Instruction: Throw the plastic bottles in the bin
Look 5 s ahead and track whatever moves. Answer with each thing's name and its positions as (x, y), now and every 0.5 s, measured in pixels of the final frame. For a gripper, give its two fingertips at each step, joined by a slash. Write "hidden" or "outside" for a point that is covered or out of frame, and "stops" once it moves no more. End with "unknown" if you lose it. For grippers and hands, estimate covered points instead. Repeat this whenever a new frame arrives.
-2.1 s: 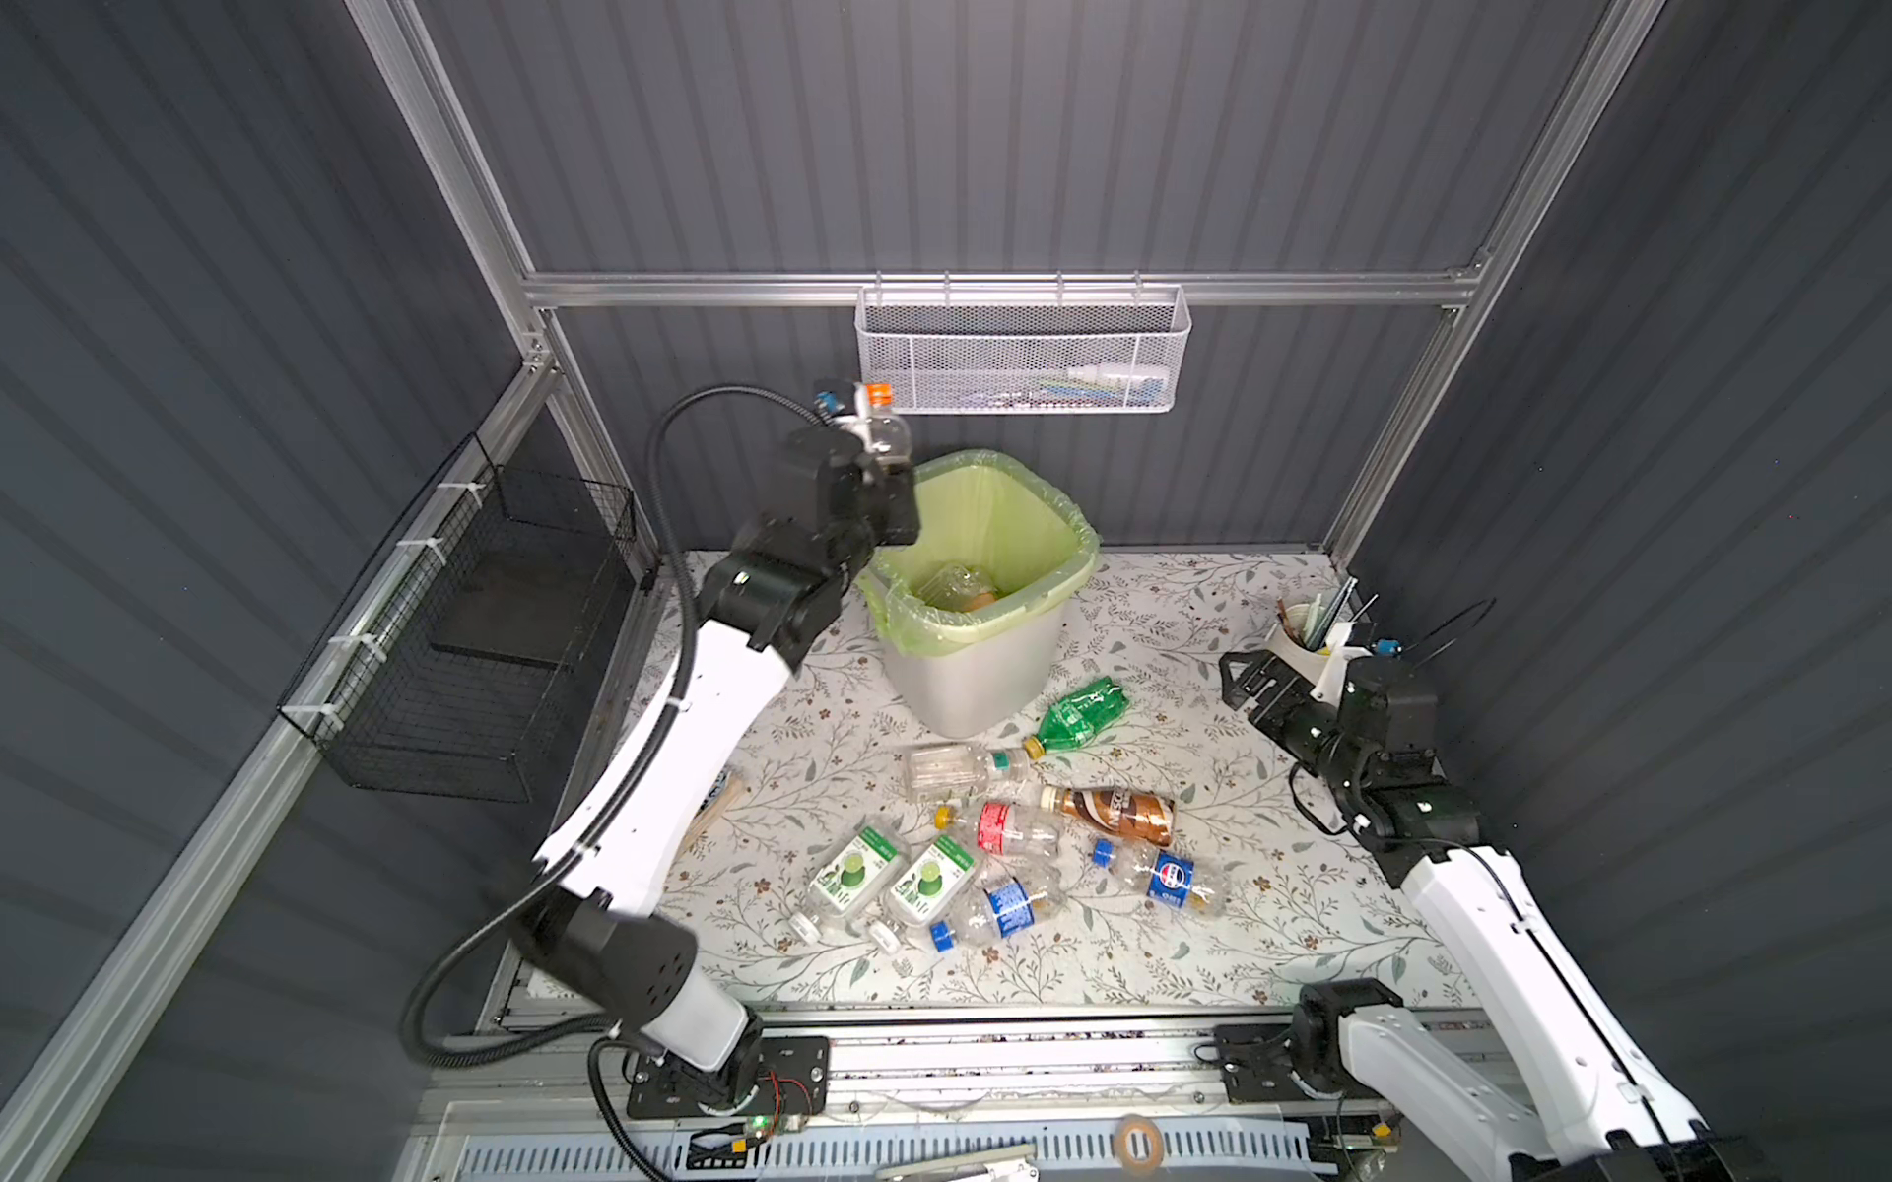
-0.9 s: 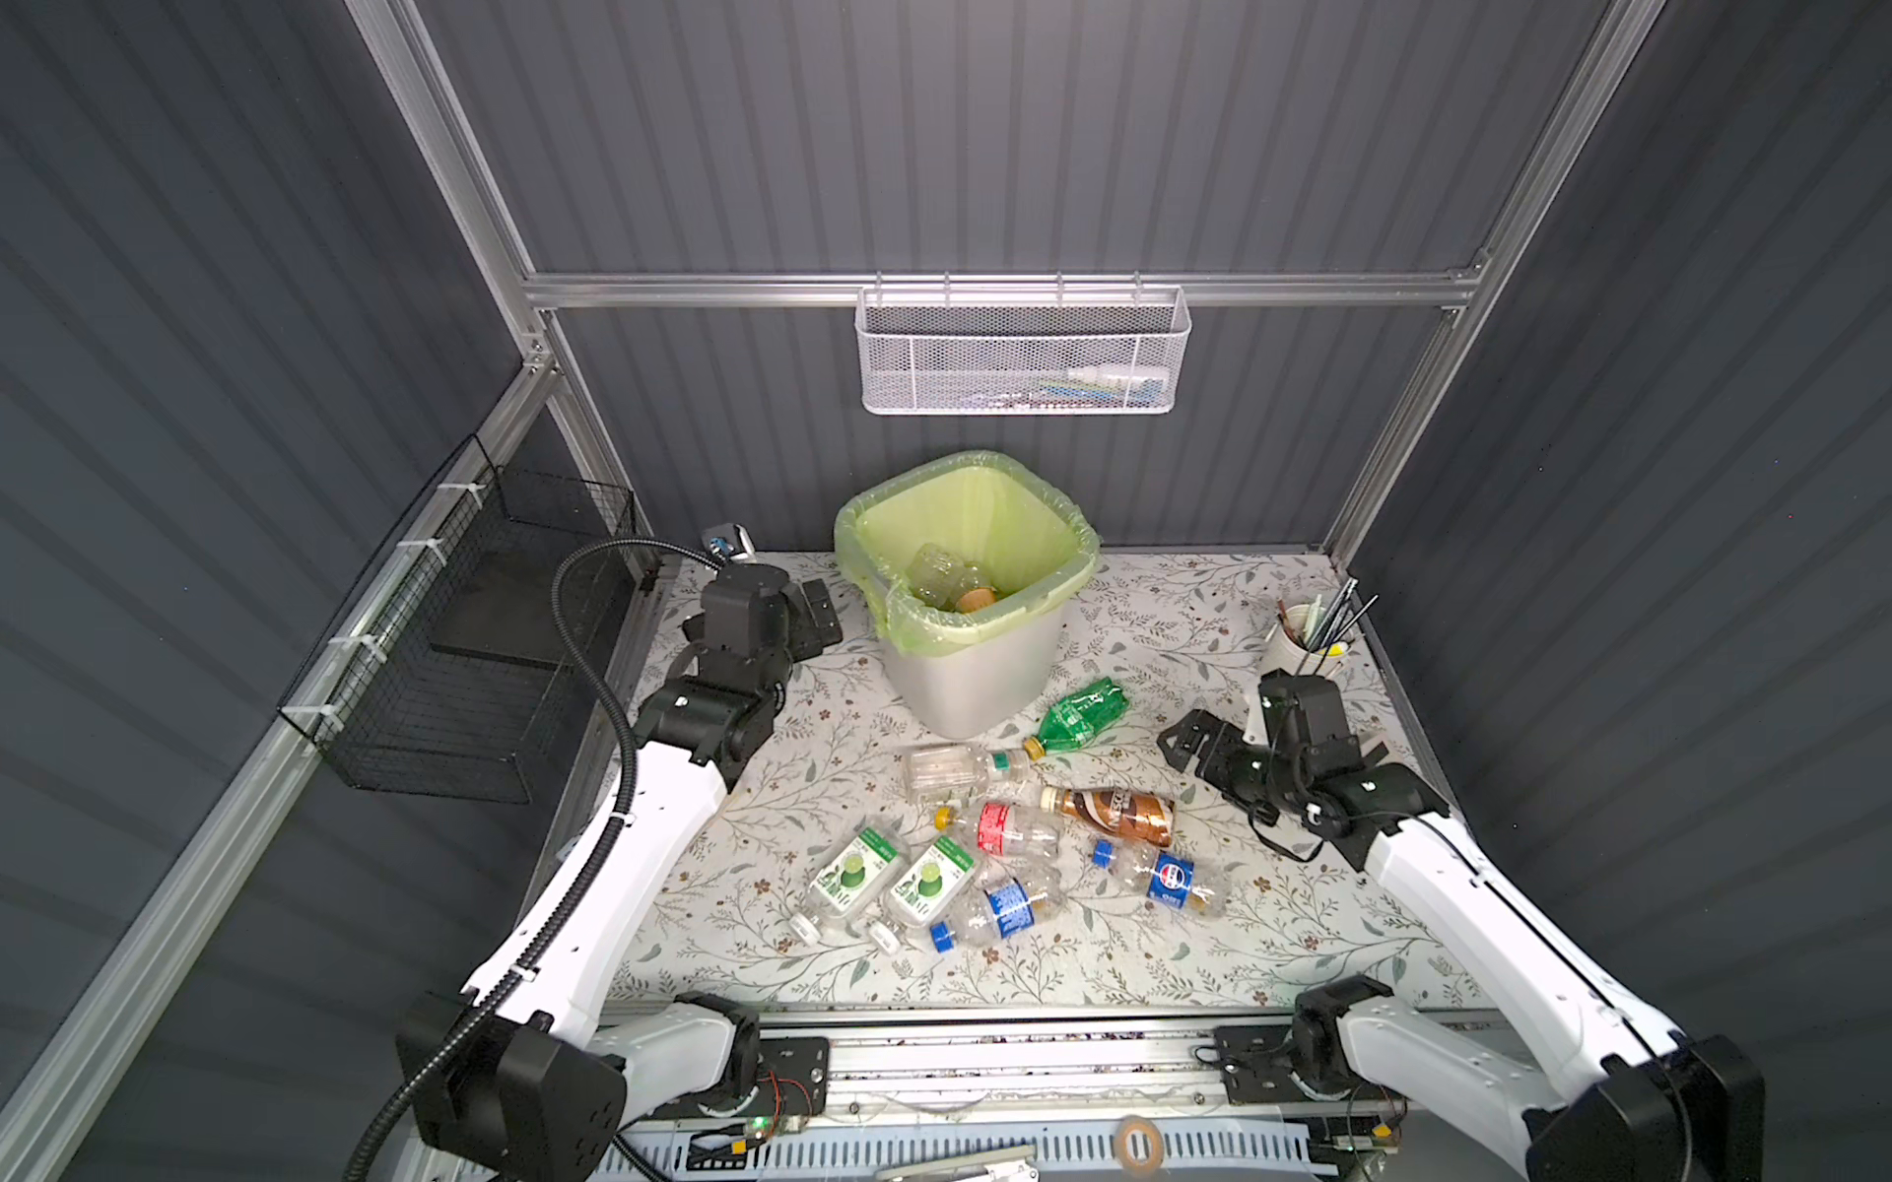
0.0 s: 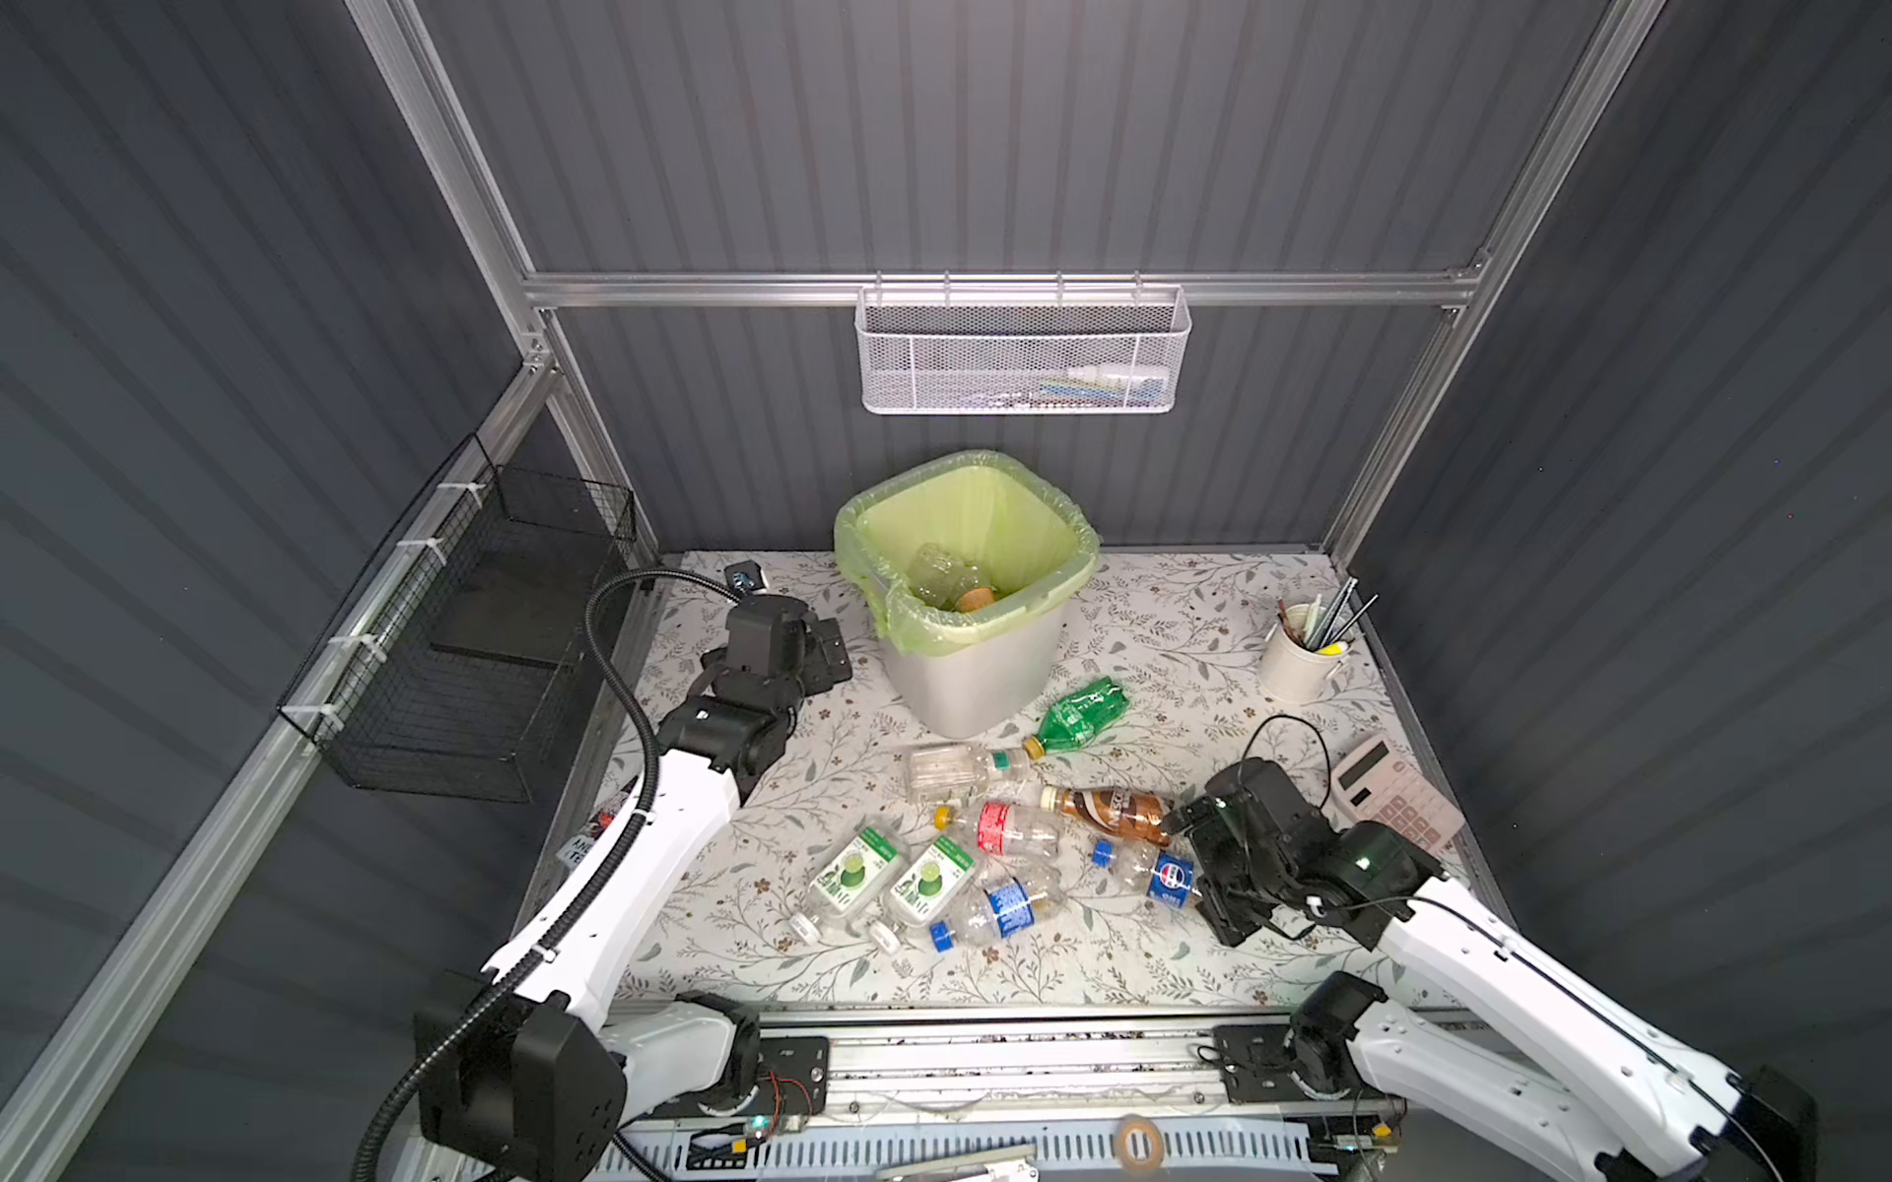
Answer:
Pepsi bottle with blue cap: (1159, 875) (1168, 888) (1188, 916) (1250, 816) (1149, 652) (1009, 496) (952, 591) stops
robot's left gripper: (748, 652)/(826, 631) (746, 655)/(824, 634) (745, 655)/(823, 634) (745, 657)/(823, 636) (744, 683)/(821, 663) (750, 701)/(826, 683) (751, 698)/(828, 680) (759, 705)/(835, 687) stops
robot's right gripper: (1161, 823)/(1195, 898) (1155, 846)/(1184, 907) (1176, 875)/(1201, 920) (1231, 779)/(1256, 814) (1210, 606)/(1238, 629) (1012, 451)/(1055, 473) (1123, 515)/(1179, 535) (1116, 744)/(1181, 749) (1101, 808)/(1166, 791) (1100, 815)/(1159, 786) (1110, 826)/(1154, 801)

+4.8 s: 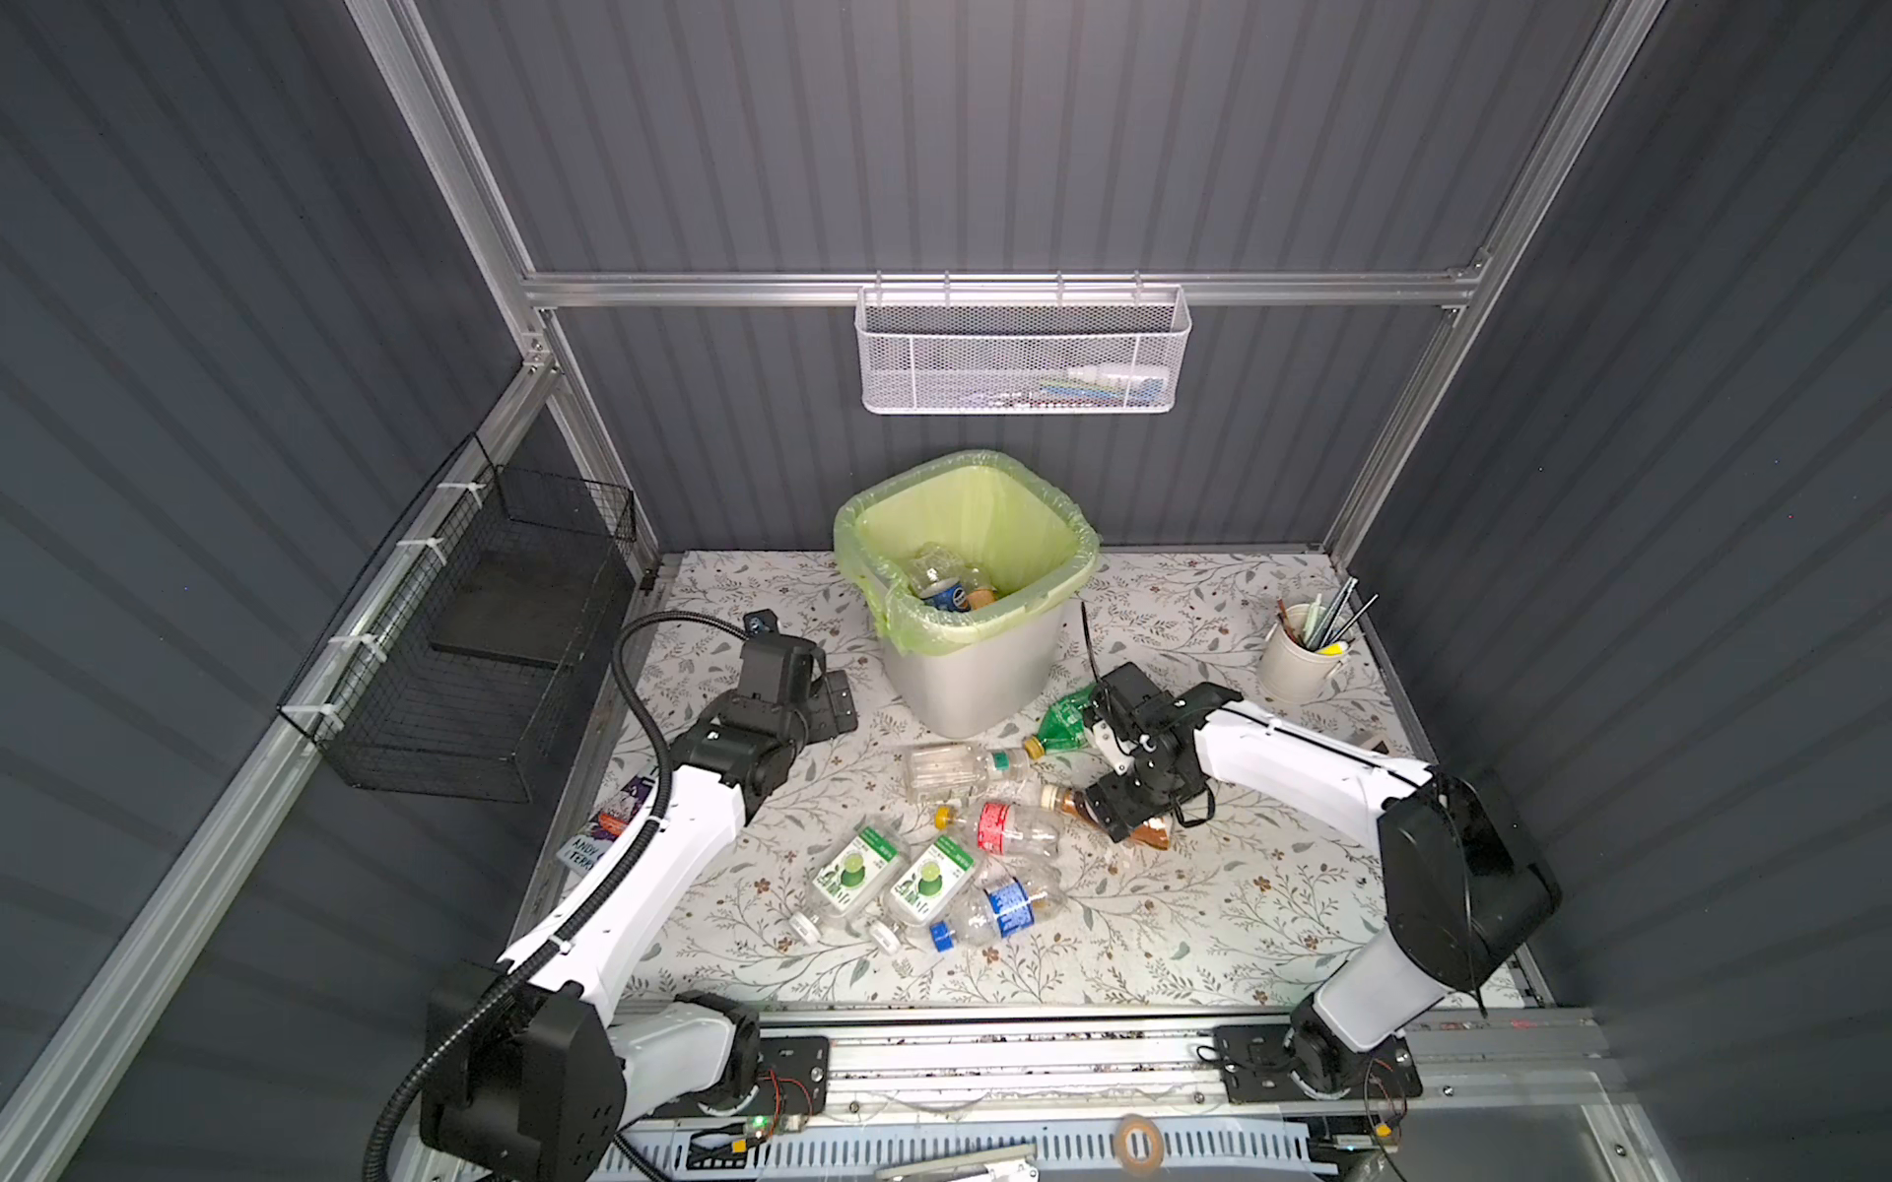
brown coffee bottle: (1112, 813) (1123, 813) (1126, 813) (1131, 761) (1197, 607) (1045, 469) (976, 597) stops
robot's right gripper: (1104, 822)/(1156, 794) (1117, 827)/(1151, 808) (1114, 840)/(1151, 820) (1114, 811)/(1147, 798) (1191, 658)/(1229, 658) (1003, 482)/(1050, 486) (1088, 503)/(1148, 512) (1132, 652)/(1189, 681) (1097, 691)/(1139, 735) (1071, 682)/(1110, 727) (1073, 690)/(1107, 716)

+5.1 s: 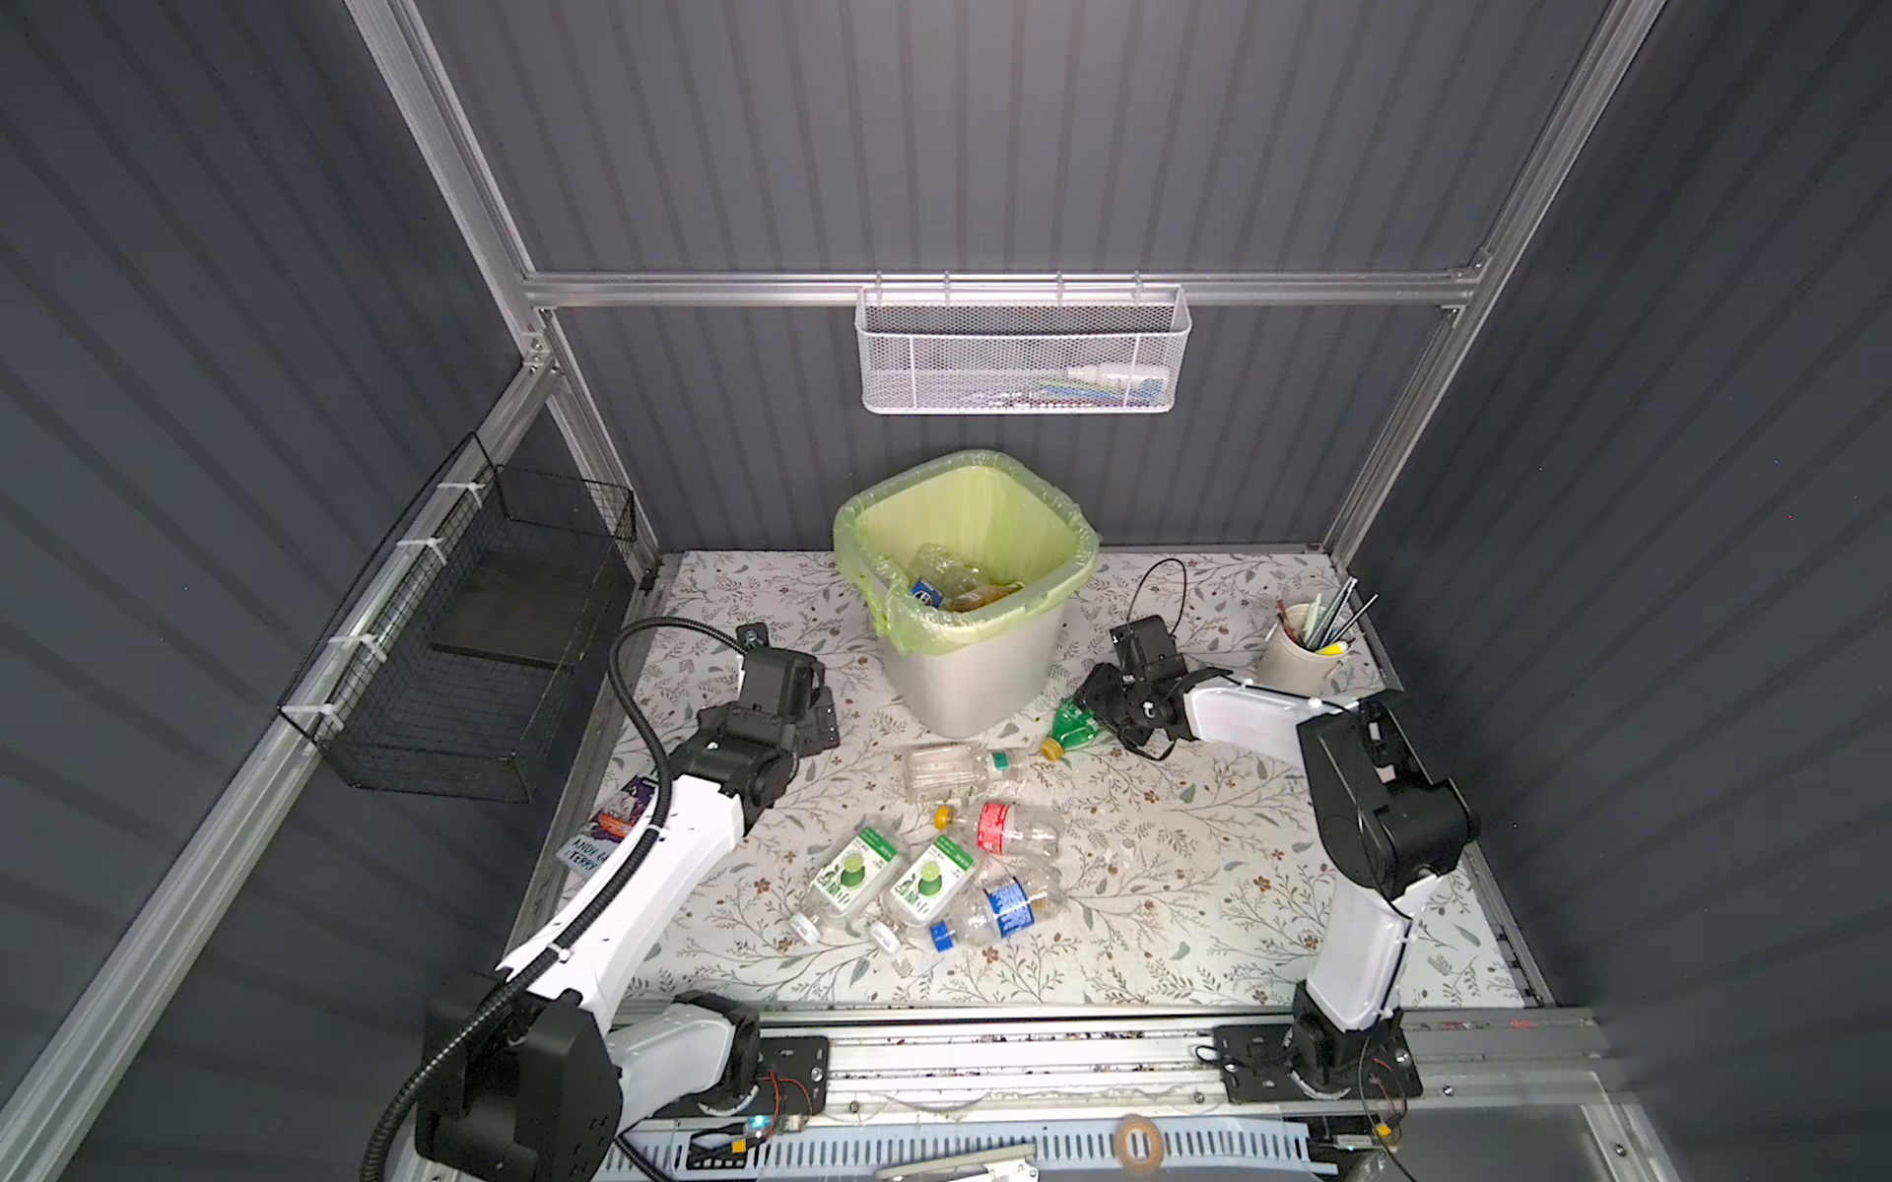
green bottle with yellow cap: (1085, 715) (1116, 727) (1100, 721) (1103, 721) (1104, 722) (1108, 722) (1148, 682) (1159, 509) (1026, 559) (986, 567) (999, 561)
robot's left gripper: (734, 720)/(812, 706) (735, 722)/(812, 707) (735, 722)/(813, 707) (735, 722)/(813, 707) (736, 723)/(814, 709) (734, 726)/(812, 712) (734, 729)/(811, 714) (736, 730)/(813, 714) (736, 732)/(814, 717) (739, 727)/(816, 711) (806, 754)/(885, 754)
robot's right gripper: (1080, 692)/(1109, 714) (1117, 700)/(1145, 717) (1104, 710)/(1134, 731) (1107, 710)/(1142, 736) (1092, 690)/(1143, 721) (1088, 697)/(1131, 718) (1135, 657)/(1170, 675) (1138, 468)/(1167, 483) (1042, 469)/(1098, 484) (1097, 559)/(1156, 571) (1134, 681)/(1191, 695)

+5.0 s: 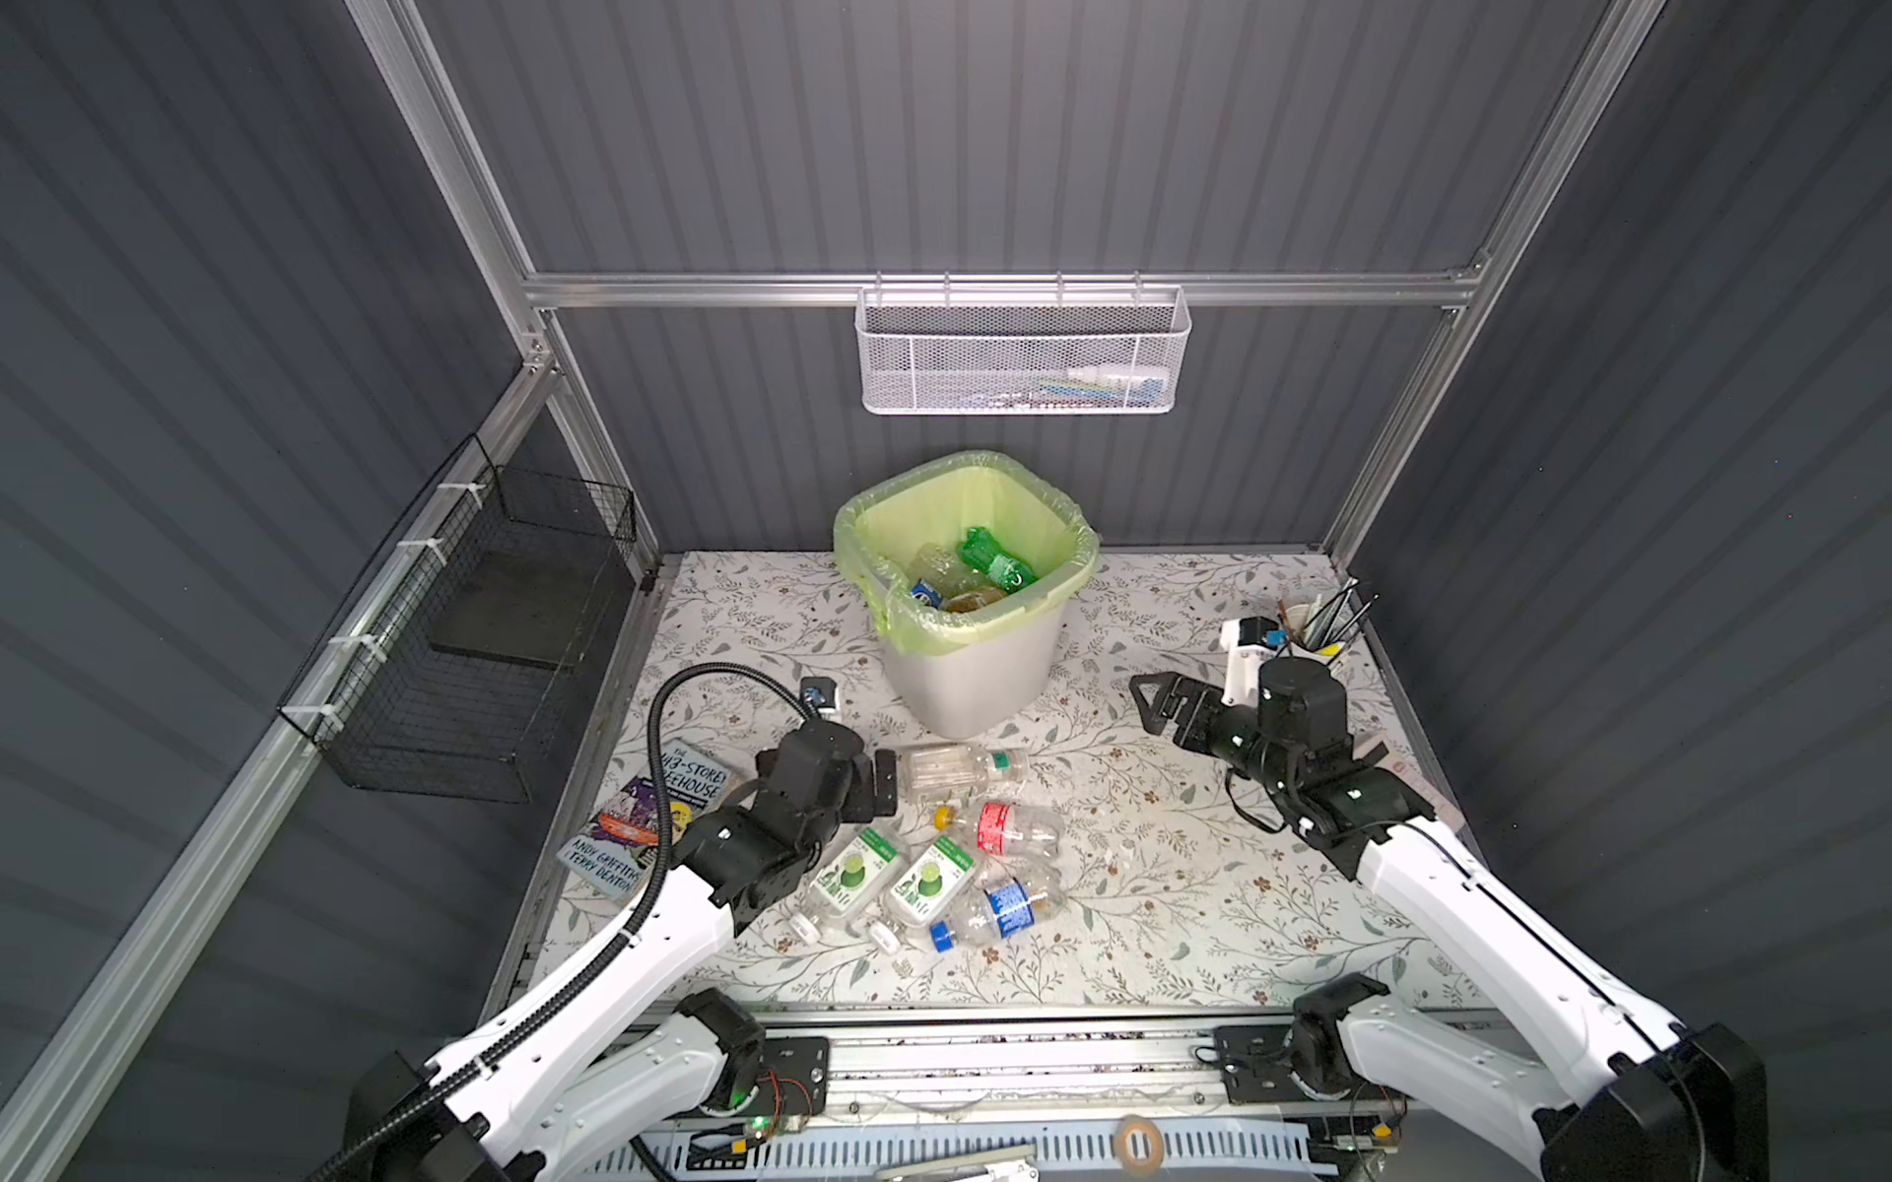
water bottle with blue label: (999, 910) (999, 910) (999, 910) hidden (1031, 832) (996, 567) (988, 554) stops
robot's left gripper: (806, 754)/(885, 754) (940, 840)/(1000, 894) (978, 889)/(1019, 953) (1005, 899)/(1034, 946) (1031, 818)/(1059, 853) (977, 556)/(1018, 580) (951, 485)/(1034, 516) (858, 580)/(946, 593) (777, 663)/(864, 652) (748, 705)/(830, 685) (753, 710)/(835, 690)
robot's right gripper: (1134, 681)/(1191, 696) (1174, 722)/(1228, 749) (1173, 732)/(1225, 762) (1173, 737)/(1226, 767) (1185, 732)/(1239, 762) (1192, 721)/(1245, 749) (1176, 718)/(1233, 741) (1125, 744)/(1182, 743) (1029, 780)/(1081, 756) (991, 834)/(1034, 796) (1027, 852)/(1057, 818)

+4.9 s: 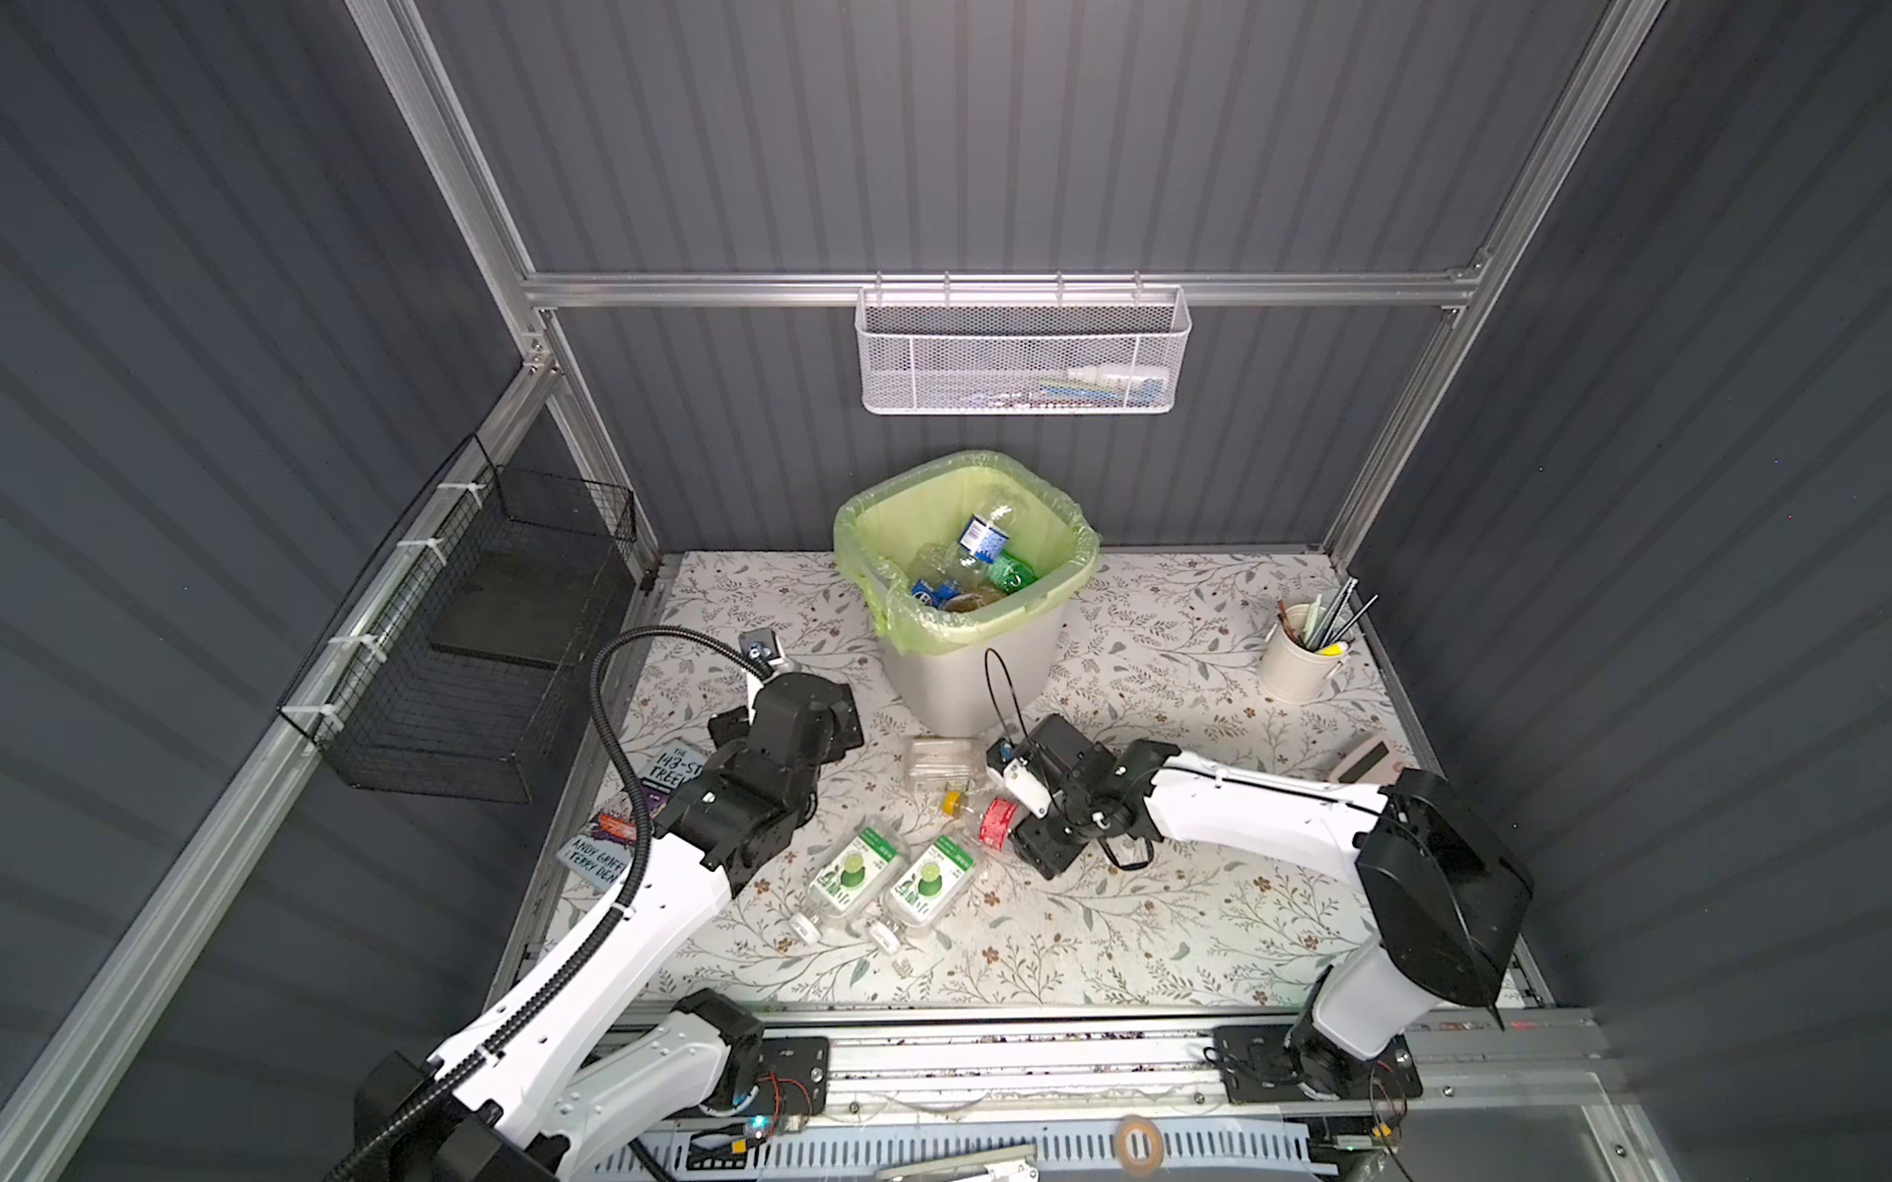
clear bottle with red label: (1005, 827) (1041, 833) (1107, 787) (1123, 794) (1121, 797) (1128, 790) (1120, 747) (1043, 632) (957, 571) (949, 588) (946, 594)
robot's left gripper: (753, 709)/(835, 690) (756, 714)/(837, 693) (760, 718)/(840, 698) (759, 722)/(840, 702) (759, 721)/(839, 702) (754, 726)/(834, 705) (753, 731)/(833, 711) (759, 741)/(838, 724) (768, 755)/(845, 741) (766, 753)/(845, 738) (812, 765)/(890, 764)
robot's right gripper: (1019, 850)/(1050, 816) (1058, 858)/(1086, 829) (1121, 802)/(1161, 792) (1114, 814)/(1173, 806) (1099, 801)/(1163, 788) (1107, 808)/(1150, 795) (1128, 750)/(1168, 742) (1115, 566)/(1156, 555) (984, 525)/(1044, 513) (1080, 593)/(1150, 575) (1112, 743)/(1177, 739)

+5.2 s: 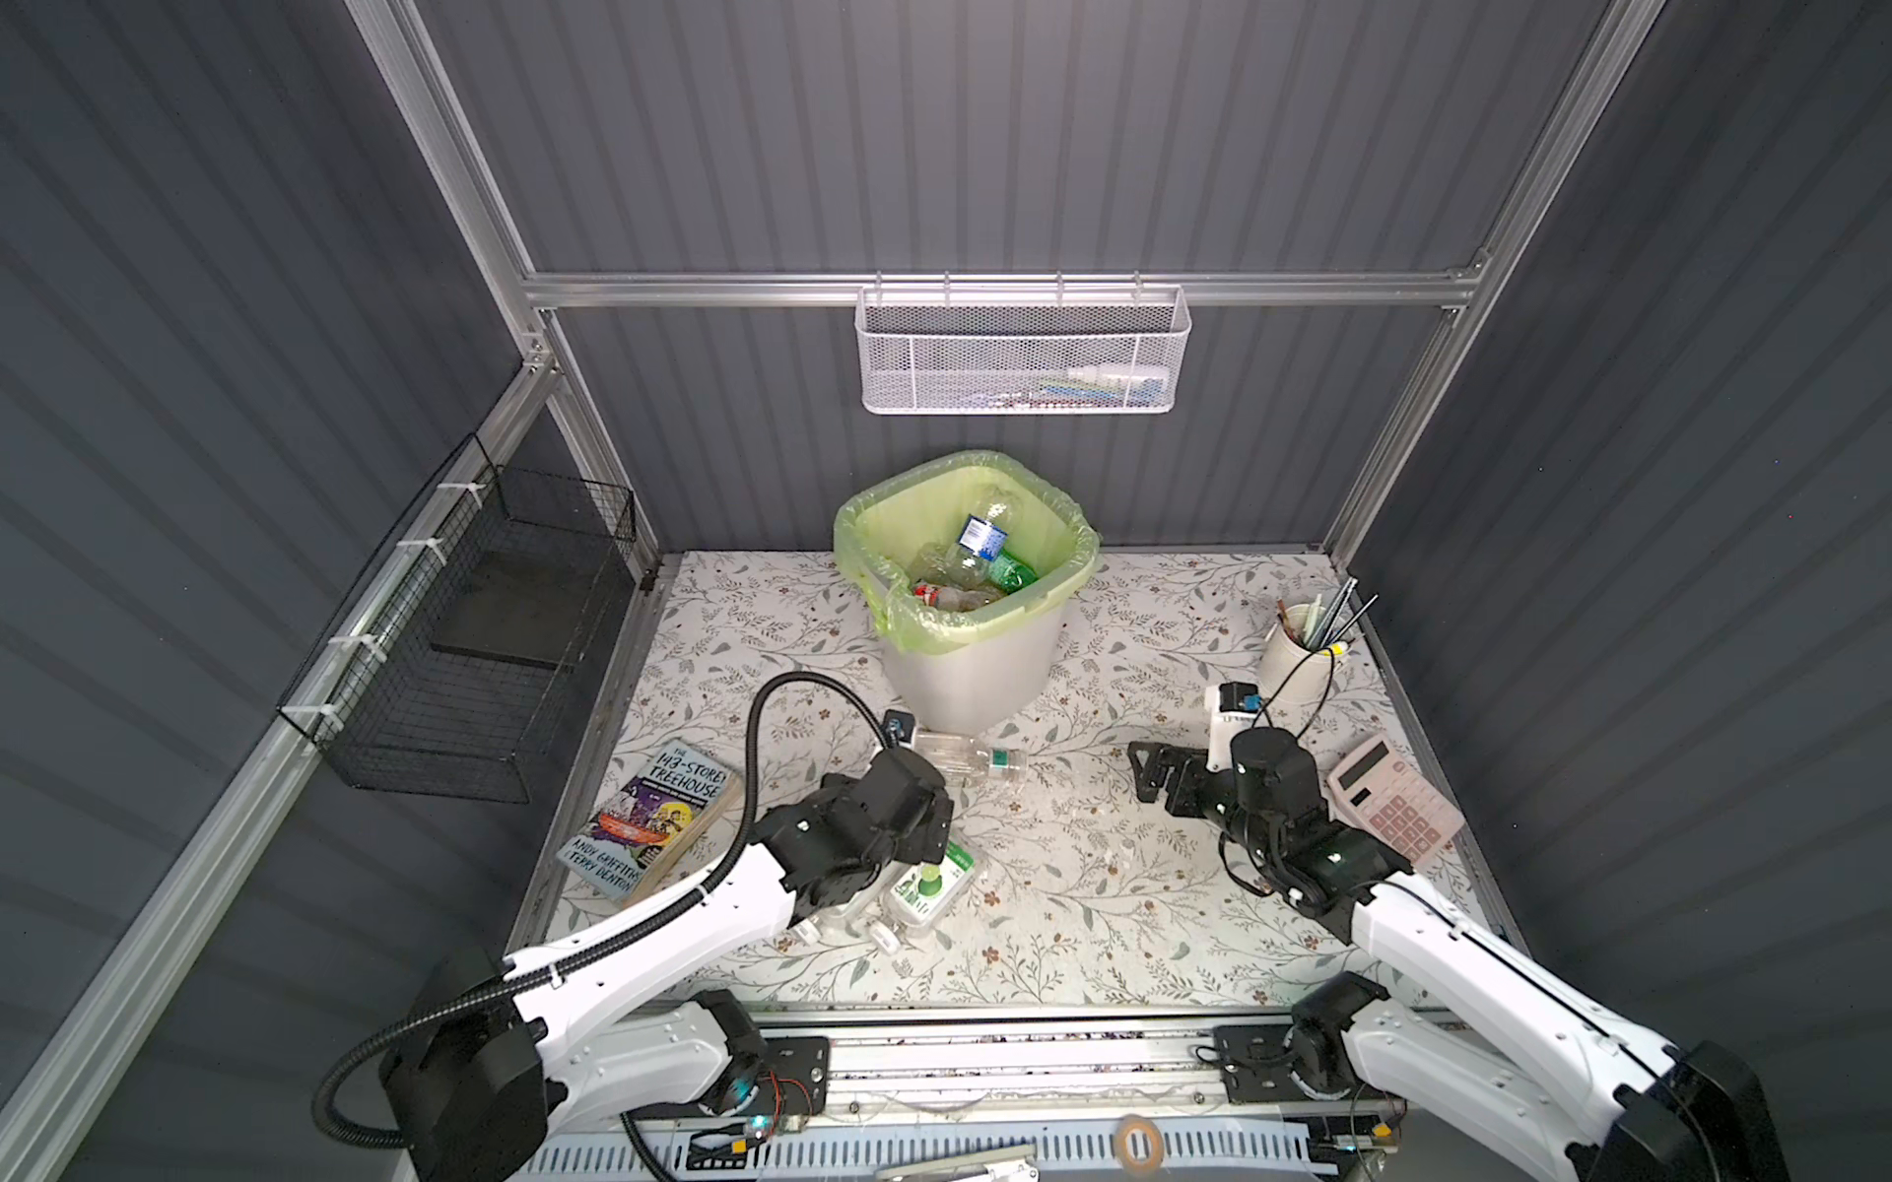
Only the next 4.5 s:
square bottle with lime label: (925, 886) (925, 886) (927, 889) (934, 889) (954, 736) (971, 503) (953, 492) (949, 514) stops
robot's left gripper: (861, 791)/(936, 808) (902, 849)/(968, 882) (910, 873)/(970, 905) (916, 888)/(959, 913) (936, 763)/(981, 785) (938, 511)/(992, 528) (902, 502)/(989, 523) (820, 646)/(906, 657) (814, 820)/(892, 823) (825, 868)/(900, 874)
robot's right gripper: (1133, 745)/(1197, 750) (1148, 737)/(1211, 750) (1149, 734)/(1210, 750) (1150, 732)/(1210, 749) (1160, 737)/(1220, 756) (1172, 731)/(1231, 748) (1174, 740)/(1236, 754) (1156, 744)/(1216, 758) stops

